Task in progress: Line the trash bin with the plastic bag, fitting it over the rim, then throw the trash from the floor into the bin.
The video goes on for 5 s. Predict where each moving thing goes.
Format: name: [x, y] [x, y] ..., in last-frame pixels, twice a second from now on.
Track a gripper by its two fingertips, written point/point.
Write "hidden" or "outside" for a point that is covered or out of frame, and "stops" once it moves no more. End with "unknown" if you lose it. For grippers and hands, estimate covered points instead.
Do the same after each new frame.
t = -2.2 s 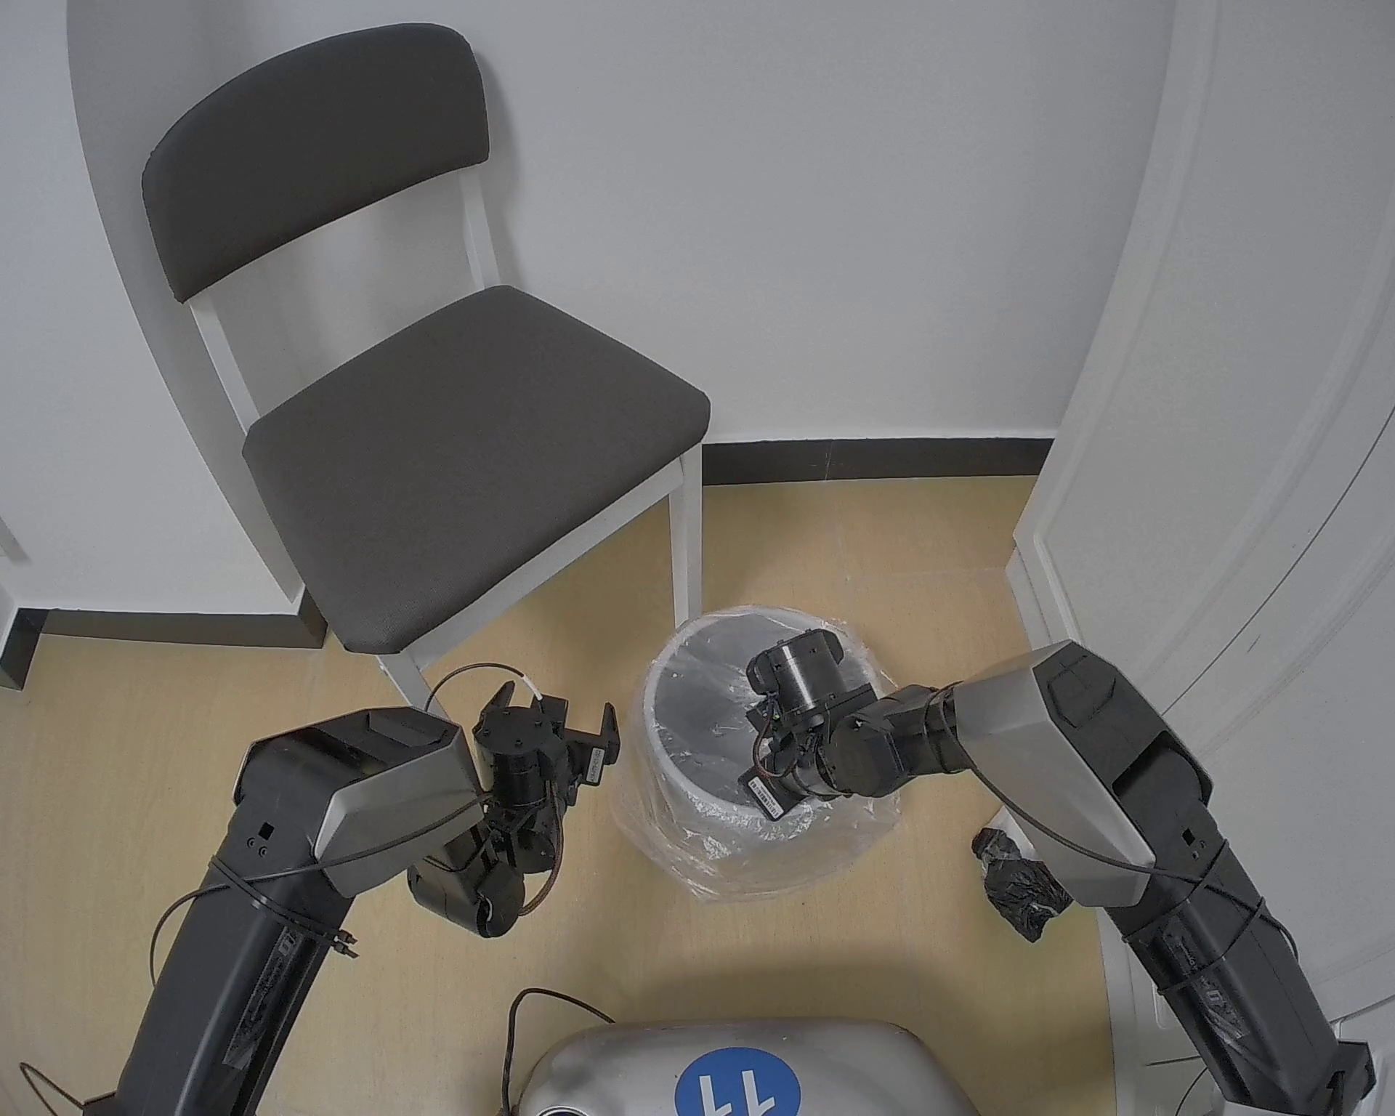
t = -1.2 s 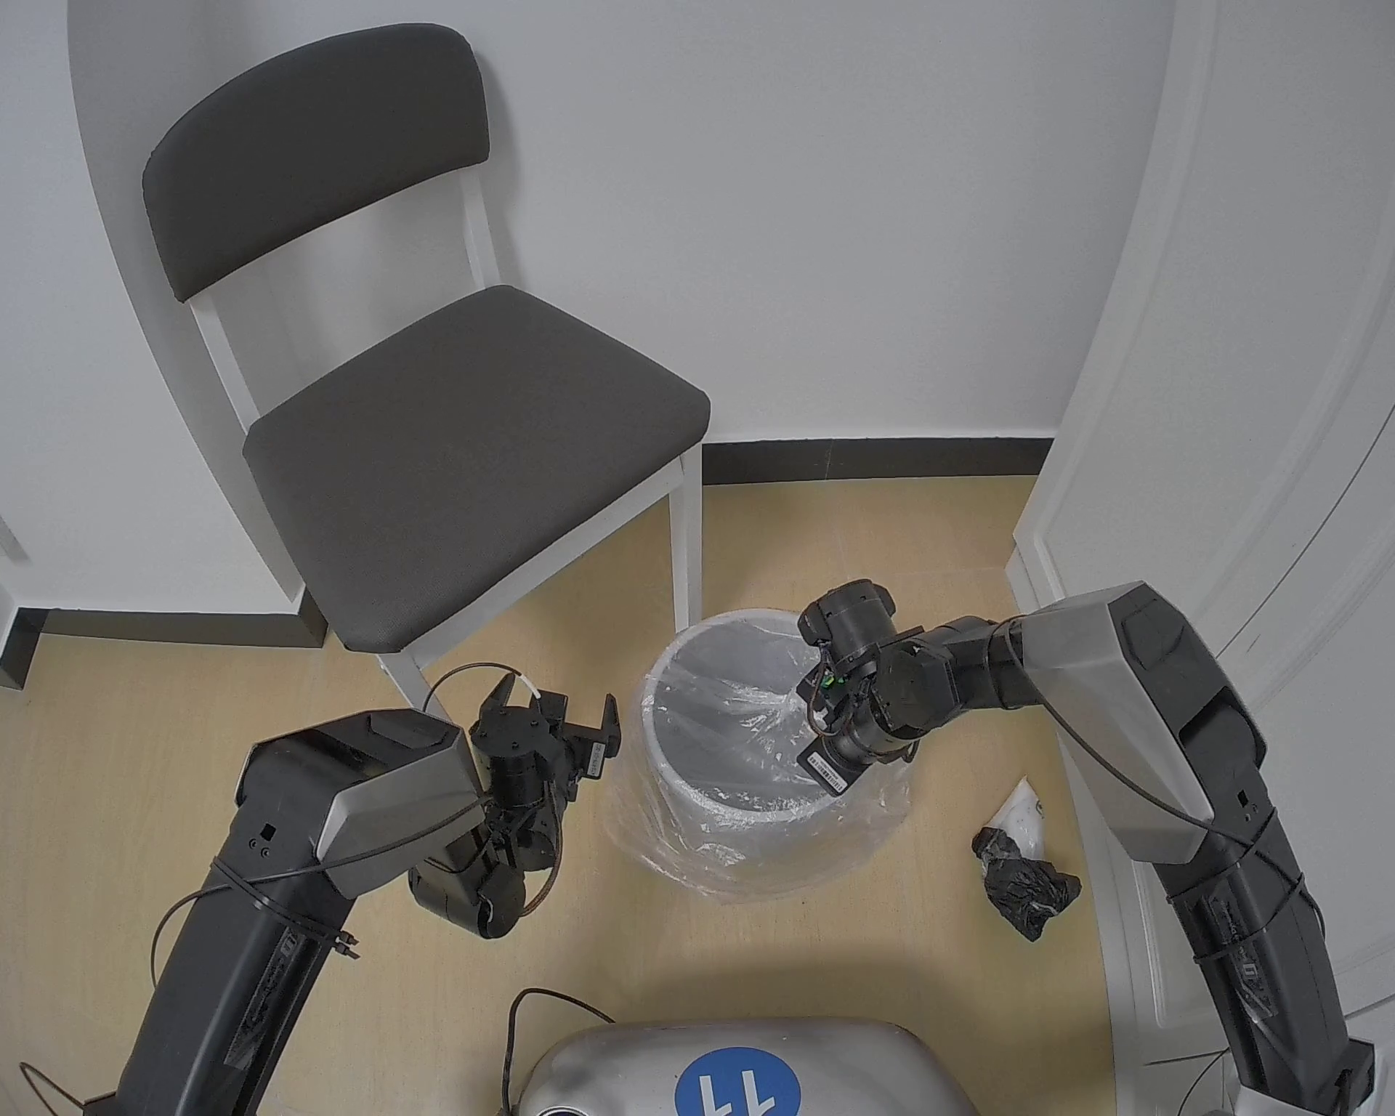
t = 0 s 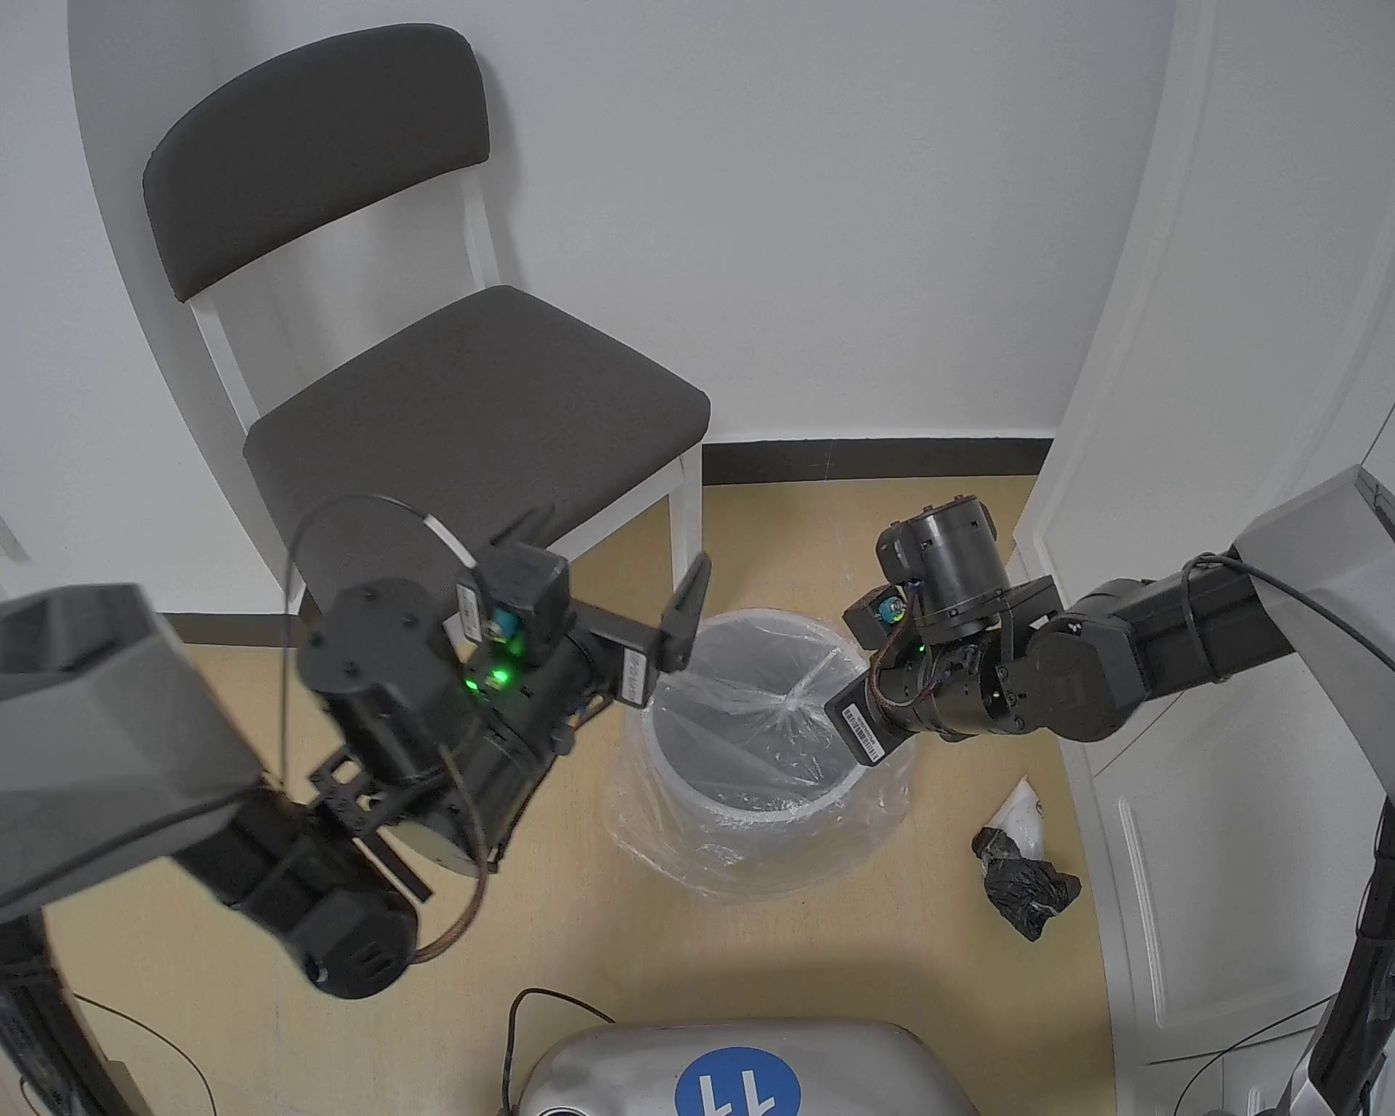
clear plastic bag: [758, 756] [760, 786] [761, 809] [761, 815] [761, 812] [763, 806] stops
crumpled black and white trash: [1024, 865] [1029, 893] [1032, 912] stops
robot's left gripper: [547, 514]/[695, 563] [277, 300]/[455, 336] [239, 290]/[411, 318] [237, 299]/[402, 326] [259, 321]/[421, 355] [274, 332]/[436, 371] [281, 338]/[444, 378] [284, 339]/[446, 381] [291, 345]/[452, 388] [293, 349]/[454, 393] [300, 355]/[461, 401]
robot's right gripper: [855, 692]/[859, 689] [817, 698]/[822, 695] [790, 719]/[794, 716] [771, 796]/[775, 793] [762, 782]/[766, 779] [773, 769]/[776, 766] [763, 806]/[766, 803] [717, 795]/[719, 792] [742, 776]/[745, 773] [784, 755]/[787, 752] [806, 765]/[809, 761]

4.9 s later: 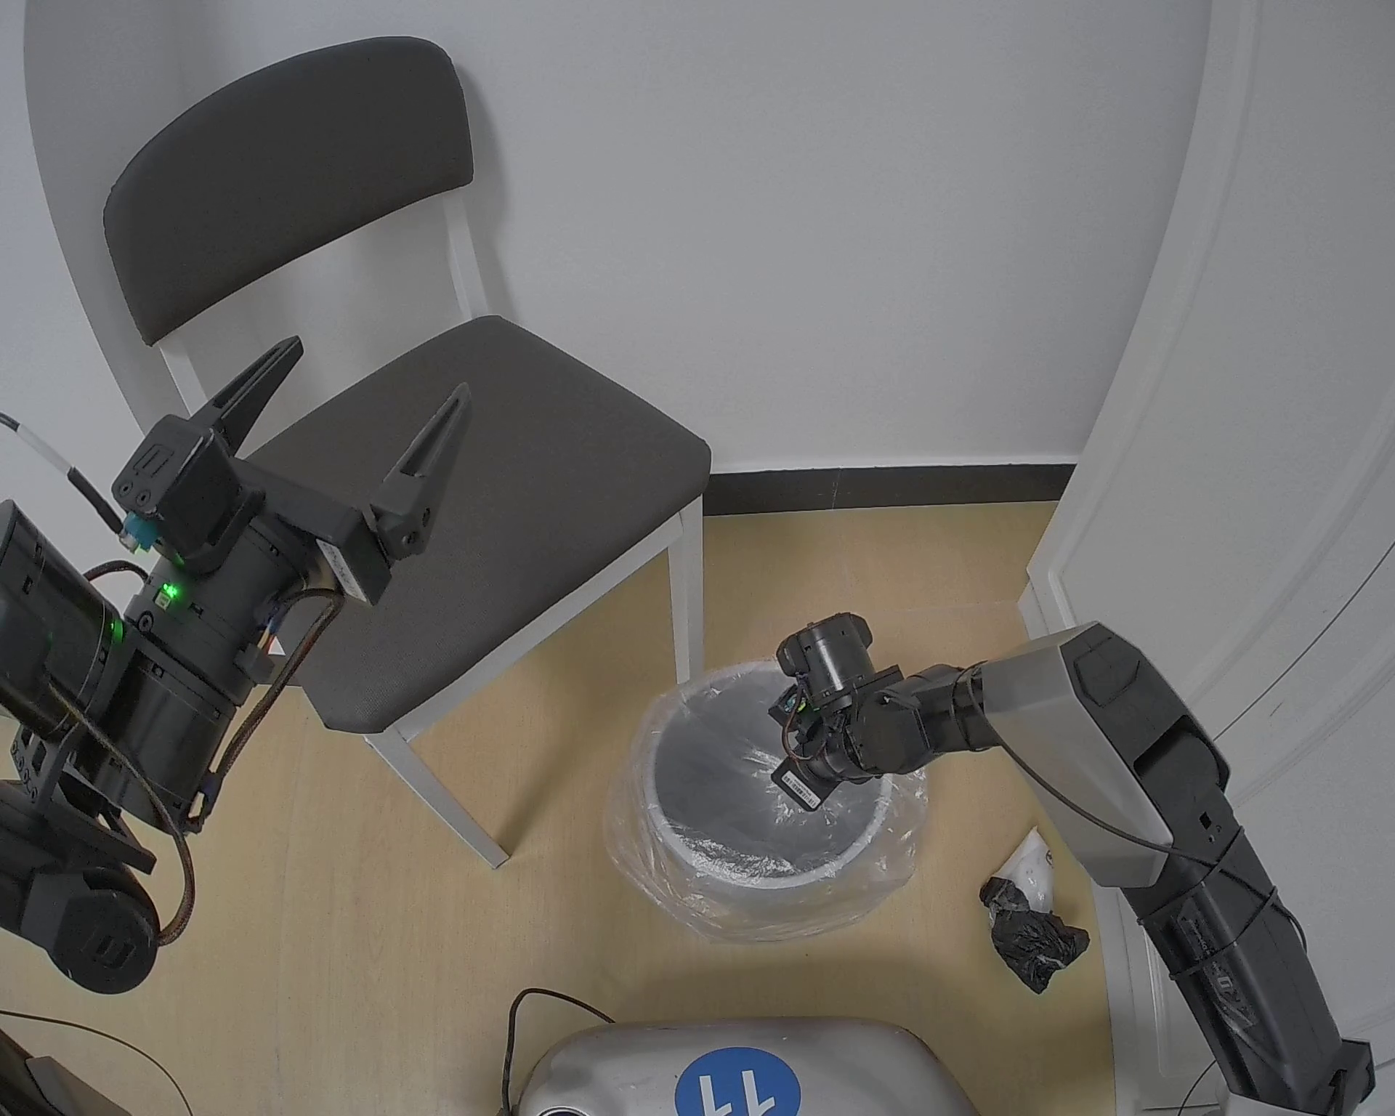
robot's left gripper: [299, 354]/[460, 400] [311, 362]/[471, 410] [326, 375]/[486, 427] [332, 378]/[492, 430] [331, 381]/[491, 433] [336, 387]/[495, 441] [357, 407]/[514, 466] [367, 415]/[524, 476] [374, 421]/[531, 483] [382, 431]/[537, 496] [384, 436]/[539, 501]
robot's right gripper: [804, 759]/[808, 756] [800, 791]/[802, 788] [768, 790]/[771, 787] [764, 792]/[767, 788] [746, 757]/[749, 754] [867, 725]/[871, 723] [982, 724]/[1041, 709] [929, 763]/[1004, 740] [902, 777]/[976, 757] [903, 763]/[976, 746] [884, 760]/[952, 737]

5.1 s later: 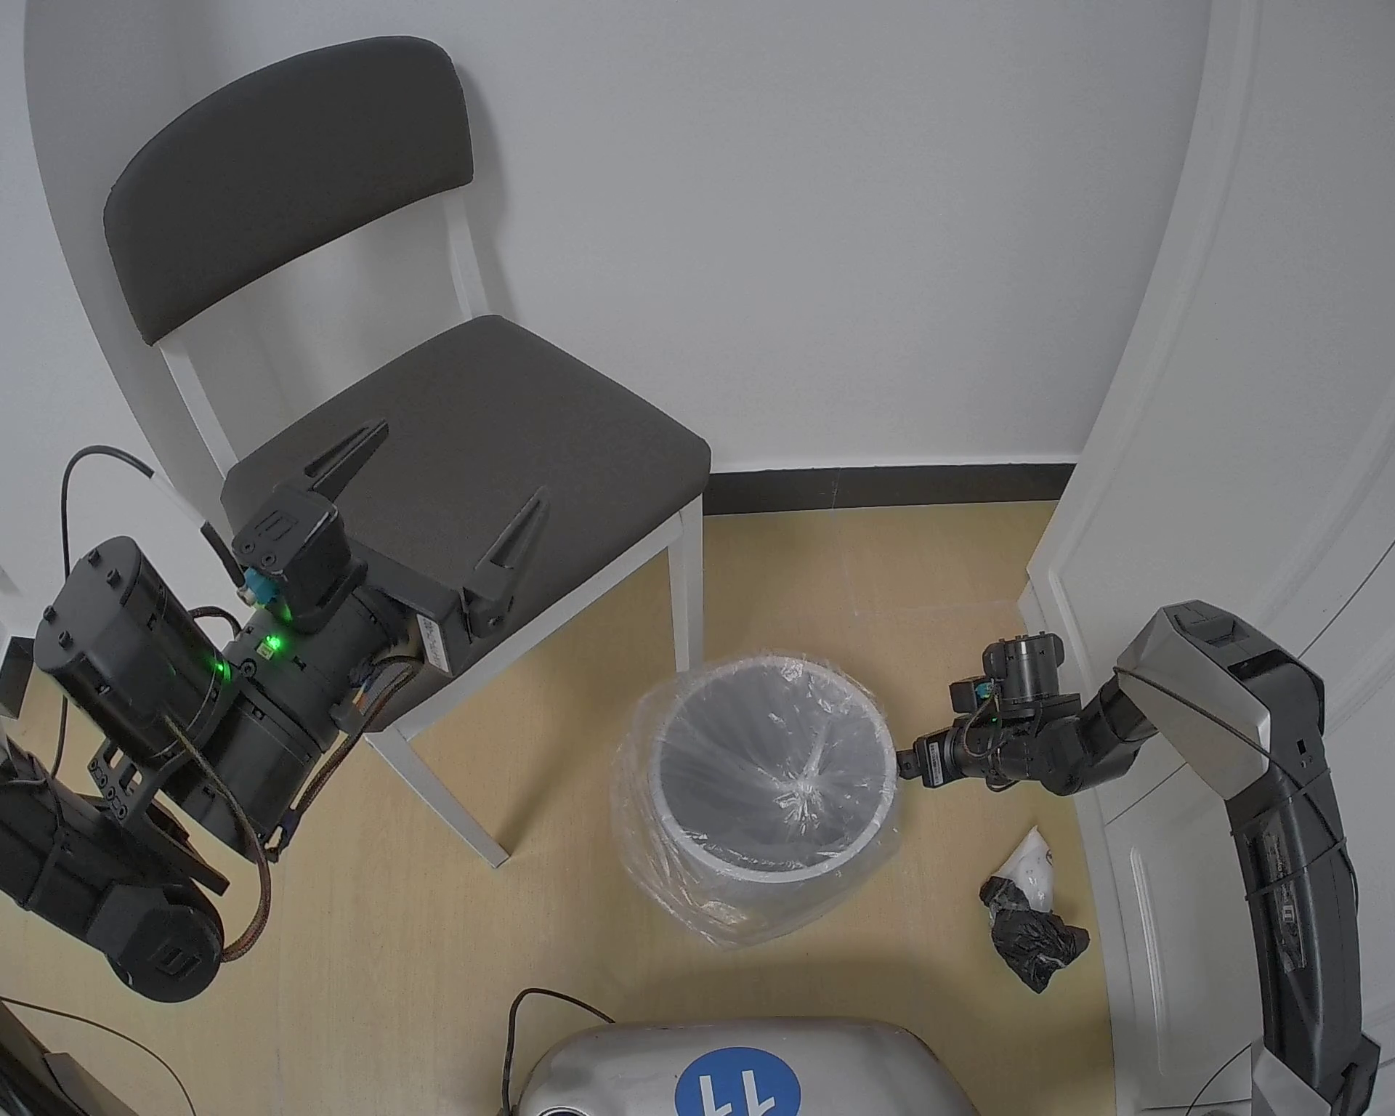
clear plastic bag: [758, 796] [758, 796] [758, 796] [763, 790] [787, 763] [814, 738] [795, 738] [740, 742] [737, 739] [735, 701] [735, 693]
crumpled black and white trash: [1033, 915] [1033, 915] [1033, 915] [1036, 909] [1051, 879] [1069, 857] [1053, 859] [1011, 868] [1008, 865] [1004, 829] [1003, 822]
robot's left gripper: [384, 436]/[538, 501] [384, 436]/[538, 500] [389, 436]/[545, 503] [397, 432]/[554, 502] [403, 440]/[559, 511] [411, 446]/[567, 519] [424, 444]/[586, 521] [430, 449]/[591, 528] [439, 458]/[601, 540] [442, 462]/[604, 547] [451, 475]/[613, 564]
robot's right gripper: [883, 760]/[950, 736] [910, 772]/[980, 747] [1002, 745]/[1084, 719] [1065, 665]/[1151, 645] [1053, 675]/[1137, 660] [1040, 707]/[1118, 699] [1034, 718]/[1112, 709] [1031, 723]/[1109, 713] [1030, 724]/[1108, 715] [1028, 733]/[1106, 725] [1007, 706]/[1080, 715]

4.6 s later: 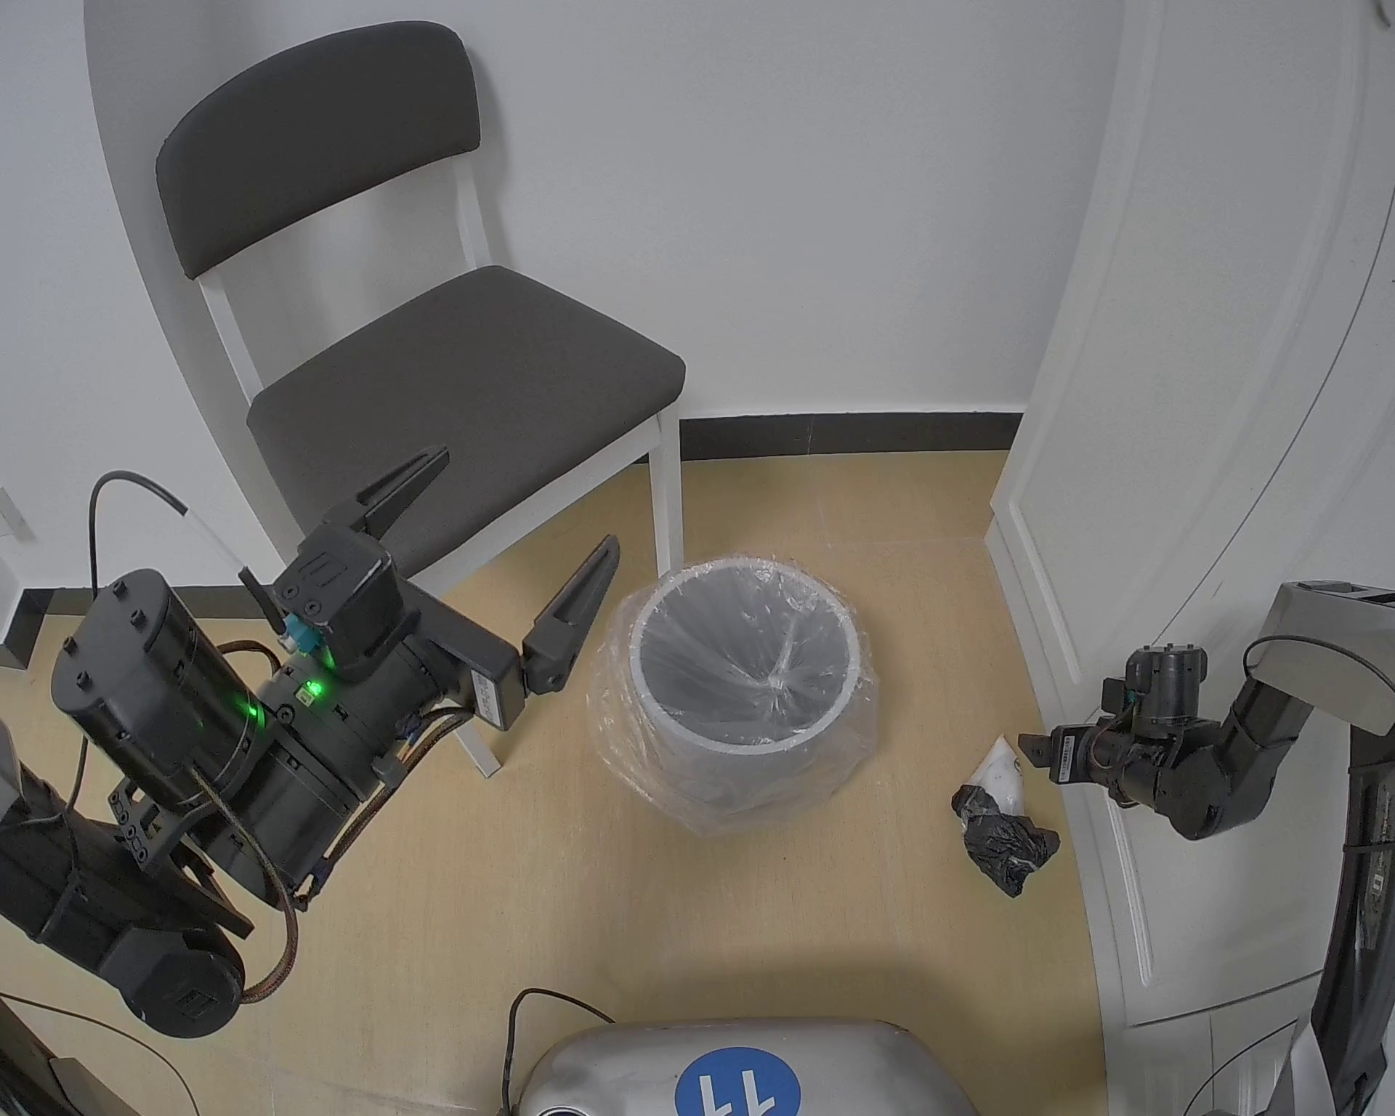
crumpled black and white trash: [1003, 822] [1003, 822] [1003, 822] [1003, 822] [1003, 822] [1005, 822] [1014, 817] [1024, 813] [1024, 774] [1012, 671] [910, 592]
robot's left gripper: [444, 464]/[606, 548] [457, 485]/[619, 575] [505, 548]/[666, 660] [520, 571]/[681, 690] [538, 595]/[691, 712] [651, 738]/[762, 868] [669, 786]/[769, 917] [658, 802]/[752, 936] [641, 777]/[742, 914] [604, 728]/[721, 873] [395, 544]/[536, 661]
robot's right gripper: [1026, 739]/[1103, 734] [1002, 697]/[1075, 706] [979, 756]/[1047, 758] [970, 791]/[1038, 790] [970, 800]/[1038, 797] [970, 805]/[1038, 801] [1004, 804]/[1009, 804] [1018, 802]/[1023, 802] [1012, 745]/[1017, 745] [1014, 659]/[1019, 660] [907, 529]/[914, 530]

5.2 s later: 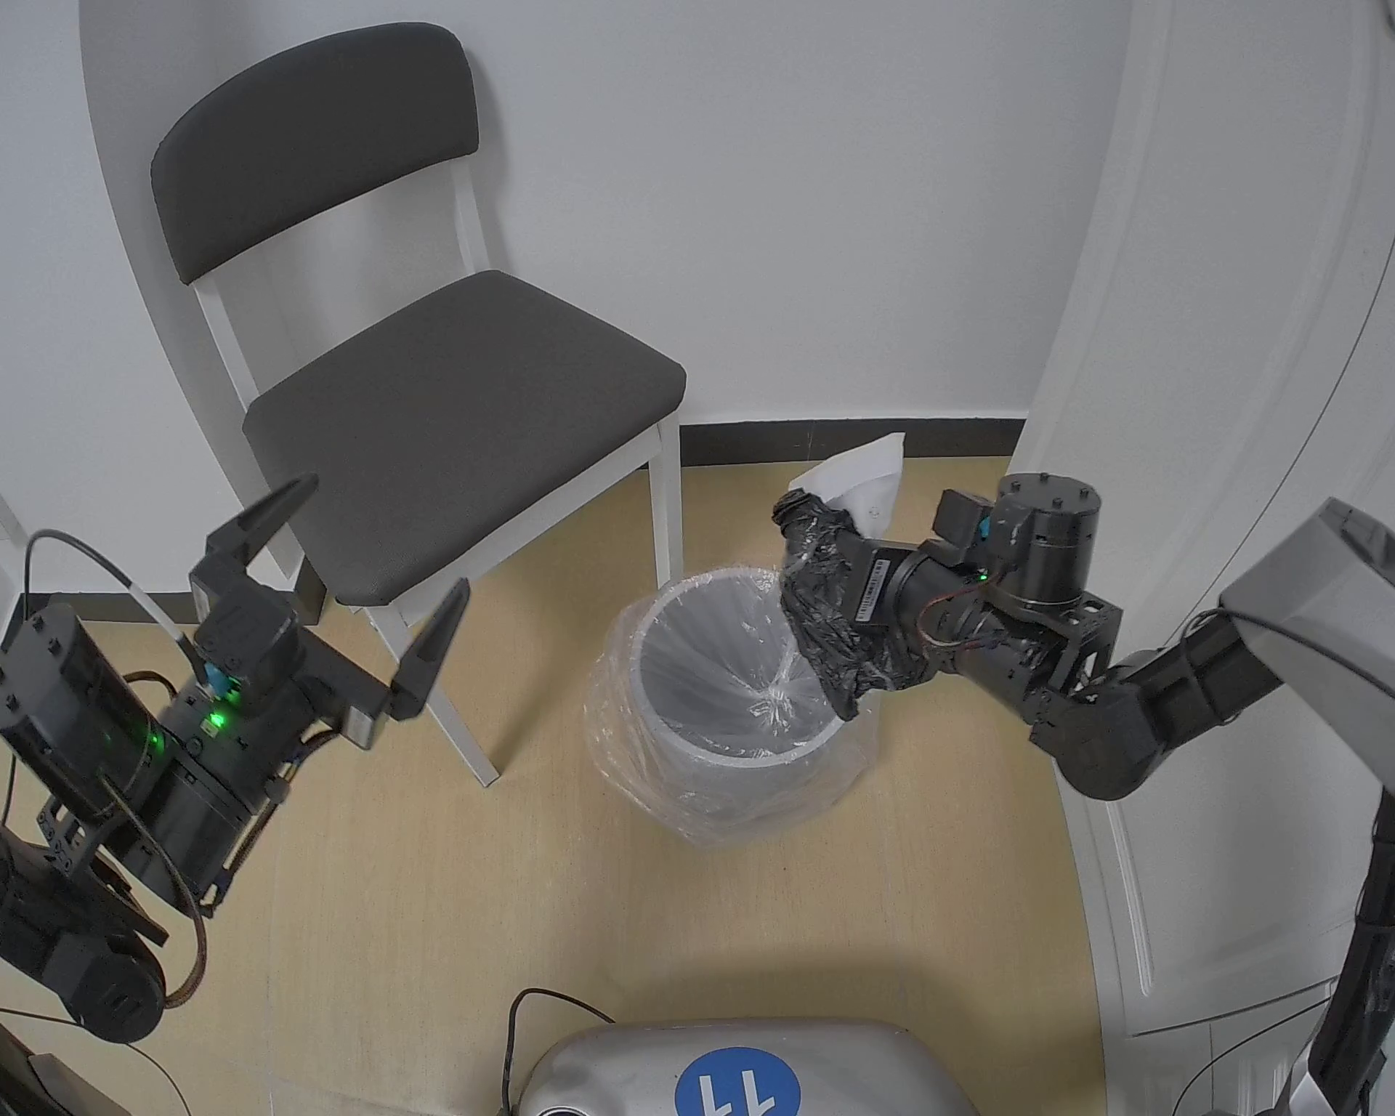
crumpled black and white trash: [846, 573] [737, 580] [748, 654] [740, 663] [738, 672] stops
robot's left gripper: [312, 487]/[457, 587] [233, 445]/[375, 527] [225, 447]/[366, 527] [228, 451]/[369, 534] [230, 454]/[370, 538] [232, 368]/[372, 425] [186, 351]/[310, 343] [51, 348]/[159, 304] outside outside [35, 928]/[124, 957]
robot's right gripper: [840, 538]/[847, 539] [737, 548]/[743, 549] [751, 641]/[757, 641] [722, 650]/[790, 647] [730, 578]/[817, 580] [807, 513]/[902, 519] [1044, 459]/[1140, 479] [1298, 505]/[1371, 534] outside outside [1364, 887]/outside

